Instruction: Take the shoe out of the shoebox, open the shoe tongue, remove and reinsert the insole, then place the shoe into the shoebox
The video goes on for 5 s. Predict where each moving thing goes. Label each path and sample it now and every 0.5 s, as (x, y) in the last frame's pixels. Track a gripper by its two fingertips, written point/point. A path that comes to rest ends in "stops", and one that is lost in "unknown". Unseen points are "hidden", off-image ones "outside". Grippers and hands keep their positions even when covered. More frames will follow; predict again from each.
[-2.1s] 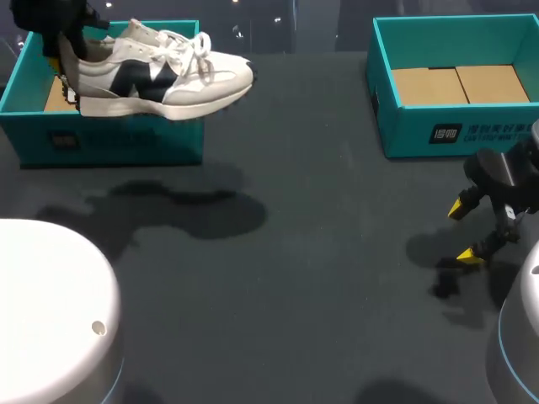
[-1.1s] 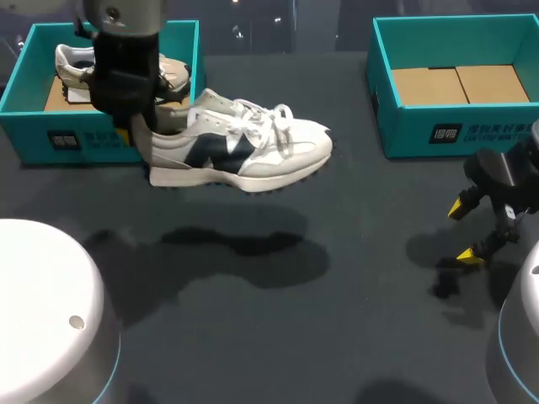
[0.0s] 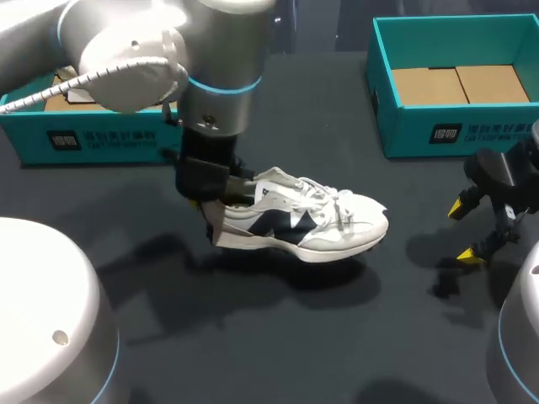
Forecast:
white and navy sneaker: (296, 220) (316, 247) (323, 258) stops
robot's left gripper: (205, 207)/(198, 205) (230, 229)/(223, 227) (242, 242)/(236, 240) (249, 246)/(235, 243) (263, 231)/(214, 230) (237, 214)/(186, 224) (227, 205)/(185, 231) (213, 207)/(184, 241) (198, 210)/(177, 248) (190, 221)/(177, 260) (188, 229)/(180, 267)

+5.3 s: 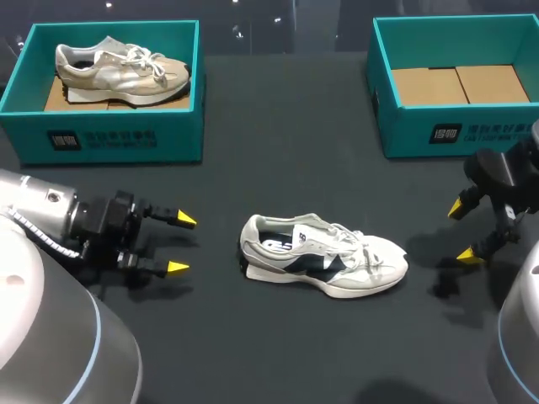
robot's left gripper: (193, 230)/(187, 268) (208, 229)/(202, 267) (218, 230)/(215, 268) (237, 229)/(233, 267) (254, 233)/(249, 271) (270, 236)/(265, 273) (281, 237)/(276, 274) (284, 243)/(280, 277) (282, 247)/(282, 281) stops
robot's right gripper: (460, 262)/(452, 224) (460, 262)/(452, 224) (460, 262)/(452, 224) (460, 262)/(452, 224) (460, 262)/(452, 224) (460, 262)/(452, 224) (460, 262)/(452, 224) (460, 262)/(452, 224) (460, 262)/(452, 224) (460, 262)/(452, 224) (429, 255)/(431, 219)

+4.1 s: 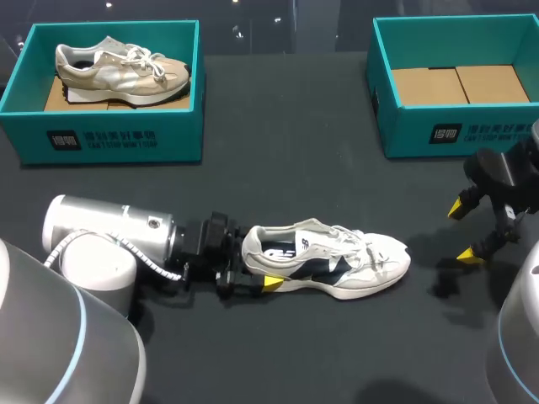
robot's right gripper: (460, 262)/(452, 224) (460, 262)/(452, 224) (415, 253)/(423, 219) (369, 248)/(402, 224) (346, 254)/(393, 240) (312, 254)/(362, 244) (295, 248)/(345, 242) (286, 247)/(334, 240) (286, 246)/(332, 235) (296, 253)/(339, 240) (313, 251)/(341, 240)

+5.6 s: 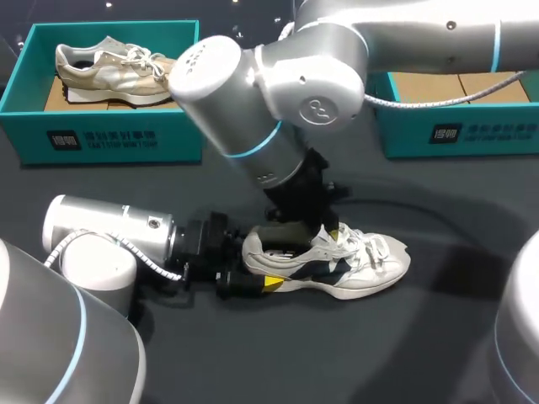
robot's right gripper: (331, 240)/(333, 240) (345, 239)/(347, 239) (364, 236)/(366, 236) (377, 238)/(381, 238) (387, 241)/(407, 240) (382, 228)/(405, 224) (358, 199)/(365, 195) (308, 203)/(308, 203) (292, 226)/(292, 226) (296, 231)/(296, 231) (286, 247)/(286, 247)

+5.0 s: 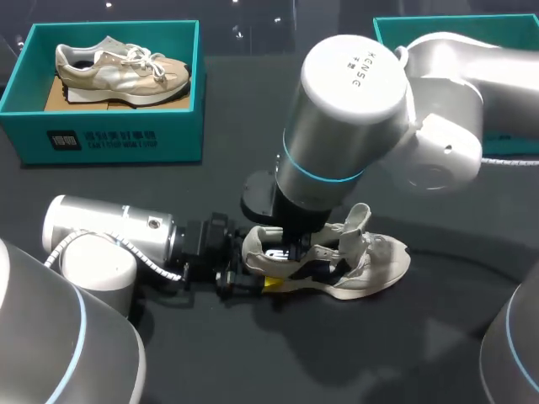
robot's right gripper: (286, 247)/(286, 247) (288, 244)/(288, 244) (293, 246)/(293, 246) (312, 245)/(312, 245) (318, 258)/(318, 247) (318, 269)/(319, 257) (320, 266)/(320, 265) (323, 259)/(323, 258) (332, 253)/(332, 252) (331, 251)/(331, 250) (323, 250)/(322, 250)

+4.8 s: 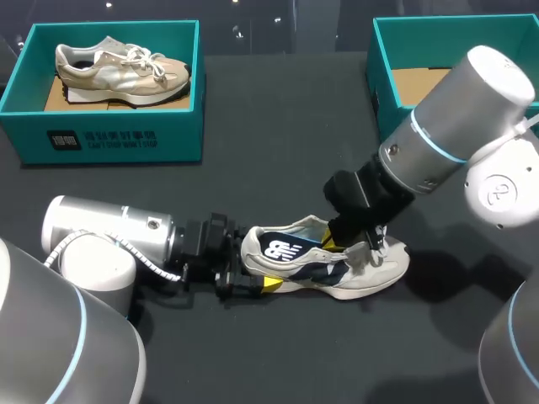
navy insole with white logo: (324, 258) (323, 258) (324, 256) (325, 255) (325, 252) (315, 251) (306, 250) (299, 249) (298, 249) (296, 248) (281, 242)
robot's right gripper: (325, 251)/(325, 250) (318, 255)/(316, 245) (314, 254)/(313, 252) (322, 250)/(321, 248) (317, 249)/(317, 247) (291, 245)/(291, 244) (298, 246)/(295, 234) (292, 248)/(289, 236) (286, 253)/(284, 244) (277, 252)/(277, 250) (260, 245)/(260, 244)

